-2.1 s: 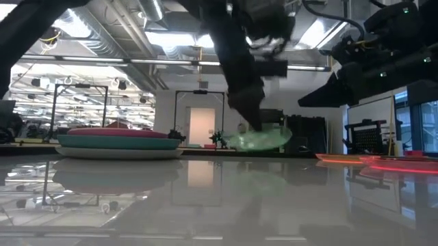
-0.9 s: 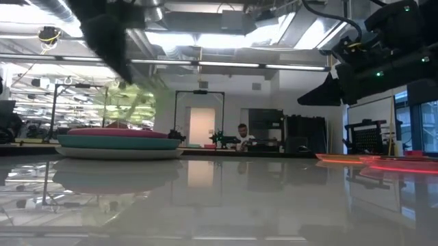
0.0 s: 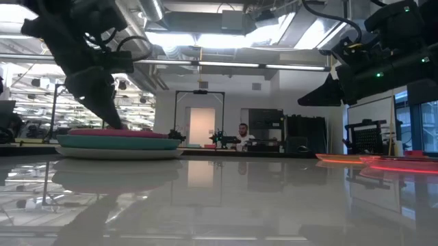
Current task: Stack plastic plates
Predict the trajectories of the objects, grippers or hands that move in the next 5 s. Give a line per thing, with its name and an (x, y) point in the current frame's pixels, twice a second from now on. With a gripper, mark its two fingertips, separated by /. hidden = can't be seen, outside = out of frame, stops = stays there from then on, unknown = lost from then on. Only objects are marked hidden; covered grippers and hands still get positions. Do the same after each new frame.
translucent orange plate: (346, 159) (346, 159) (346, 159) (346, 159) (333, 156) (282, 135) (225, 119) (176, 115) (142, 117) (134, 122) hidden
robot's left gripper: (121, 129)/(120, 129) (148, 105)/(146, 104) (126, 67)/(116, 57) (120, 69)/(107, 60) (121, 70)/(109, 61) (128, 70)/(121, 63) (132, 30)/(131, 24) (129, 44)/(128, 39) (127, 47)/(129, 43) stops
robot's right gripper: (299, 102)/(301, 103) (308, 113)/(311, 109) (328, 137)/(332, 135) (328, 161)/(333, 157) (327, 159)/(327, 158) (281, 133)/(281, 133) (213, 97)/(213, 97) (151, 100)/(151, 100) (138, 96)/(138, 96) (136, 109)/(136, 109) (155, 80)/(158, 82)

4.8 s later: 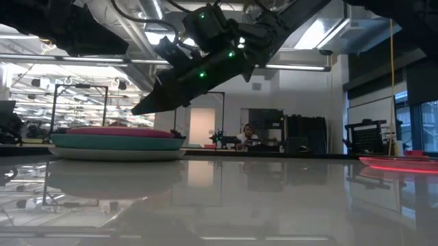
translucent pink plate: (407, 165) (407, 165) (407, 165) (407, 165) (376, 160) (339, 154) (274, 149) (246, 159) (242, 163) (240, 164) (229, 162)
robot's left gripper: (127, 49)/(128, 45) (127, 50)/(128, 45) (127, 49)/(128, 45) (127, 50)/(128, 45) (127, 50)/(128, 45) (127, 47)/(124, 40) (138, 65)/(134, 59) (159, 73)/(153, 64) (192, 108)/(186, 108) (221, 155)/(213, 161) (214, 165)/(214, 166)
robot's right gripper: (136, 108)/(139, 108) (232, 57)/(228, 63) (359, 126)/(352, 125) (431, 173)/(420, 165) (422, 171)/(420, 170) (376, 157)/(376, 157) (296, 145)/(296, 145) (265, 147)/(261, 146) (267, 135)/(256, 134) (266, 89)/(255, 93) (251, 77)/(244, 81)

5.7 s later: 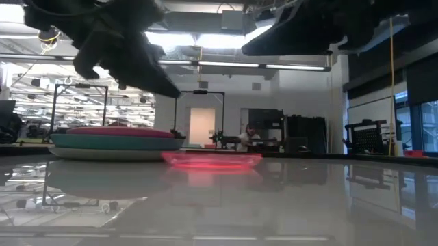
translucent pink plate: (212, 161) (212, 161) (212, 162) (212, 162) (212, 162) (212, 162) (210, 161) (210, 145) (209, 122) (168, 101) (132, 122)
robot's left gripper: (182, 97)/(181, 97) (155, 65)/(155, 65) (173, 79)/(166, 74) (201, 123)/(191, 122) (197, 133)/(187, 133) (196, 155)/(188, 159) (193, 167)/(191, 168) (198, 154)/(198, 154) (193, 106)/(193, 106) (158, 84)/(158, 84) (132, 108)/(132, 108)
robot's right gripper: (247, 52)/(244, 52) (248, 63)/(244, 62) (249, 68)/(243, 69) (252, 74)/(246, 73) (253, 75)/(246, 75) (253, 75)/(247, 75) (253, 75)/(247, 75) (246, 69)/(242, 67) (270, 49)/(264, 51) (273, 55)/(268, 56) (273, 55)/(268, 56)

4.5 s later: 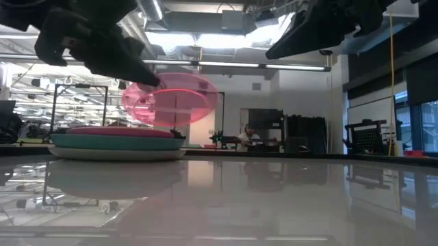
translucent pink plate: (170, 100) (133, 121) (123, 131) hidden hidden hidden hidden hidden hidden hidden hidden
robot's left gripper: (160, 83)/(160, 83) (133, 105)/(133, 105) (126, 121)/(126, 121) (137, 109)/(135, 109) (160, 92)/(153, 89) (169, 117)/(162, 117) (168, 118)/(161, 118) stops
robot's right gripper: (273, 55)/(268, 57) (273, 55)/(268, 56) (268, 69)/(264, 69) (273, 65)/(266, 68) (275, 70)/(268, 72) (329, 78)/(319, 84) outside outside outside outside (389, 147)/(389, 148)

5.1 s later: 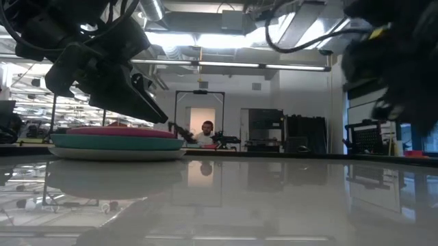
translucent blue plate: hidden hidden (389, 164) (304, 152) (276, 164) (276, 164) (259, 155) (203, 138) (128, 120) (119, 134) hidden
robot's left gripper: (166, 121)/(160, 121) (167, 121)/(161, 121) (168, 121)/(162, 121) (171, 116)/(165, 116) (198, 117)/(193, 119) (259, 153)/(256, 159) (252, 170)/(252, 170) (207, 96)/(207, 96) (130, 106)/(130, 106) (123, 128)/(123, 128) (152, 99)/(150, 100)
robot's right gripper: (430, 134)/(429, 135) outside (354, 174)/(353, 174) (252, 161)/(252, 161) (239, 92)/(239, 92) (265, 62)/(265, 62) (266, 63)/(266, 63) (289, 41)/(289, 41) (293, 54)/(294, 54) (289, 64)/(289, 64) (285, 72)/(287, 72)

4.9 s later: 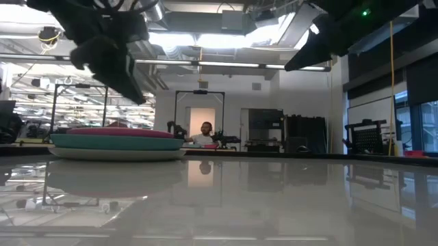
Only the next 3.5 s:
robot's left gripper: (142, 105)/(139, 106) (168, 93)/(166, 93) (139, 76)/(138, 75) (127, 61)/(127, 61) (121, 64)/(120, 63) (105, 54)/(105, 54) (106, 61)/(105, 60) (106, 61)/(105, 60)
robot's right gripper: (287, 69)/(288, 69) (287, 93)/(284, 94) (282, 92)/(279, 95) (314, 84)/(312, 86) (334, 91)/(334, 92) (337, 82)/(337, 82) stops

